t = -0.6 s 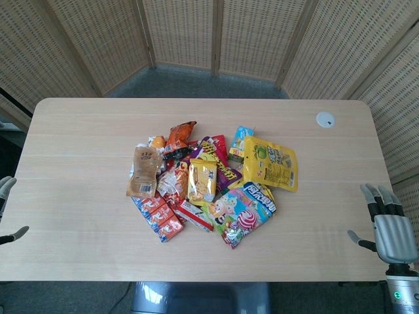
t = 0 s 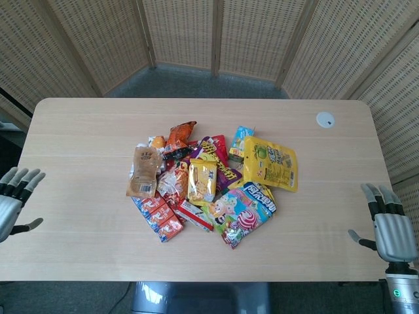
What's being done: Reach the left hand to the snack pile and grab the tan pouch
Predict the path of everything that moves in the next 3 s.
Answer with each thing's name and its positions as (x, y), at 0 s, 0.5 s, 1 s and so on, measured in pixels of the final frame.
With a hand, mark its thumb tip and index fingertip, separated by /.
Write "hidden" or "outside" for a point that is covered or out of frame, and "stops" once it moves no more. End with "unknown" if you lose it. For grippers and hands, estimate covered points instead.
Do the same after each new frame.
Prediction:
left robot hand: (43, 219)/(44, 174) (96, 191)/(128, 167) (132, 180)/(153, 165) (143, 184)/(161, 168) (150, 183)/(163, 170) (148, 180)/(159, 170) (143, 176)/(154, 165)
right robot hand: (350, 230)/(363, 184) (353, 228)/(367, 183) (357, 226)/(375, 181) (359, 225)/(378, 180) (359, 226)/(376, 181) (357, 228)/(373, 182) (354, 228)/(369, 183)

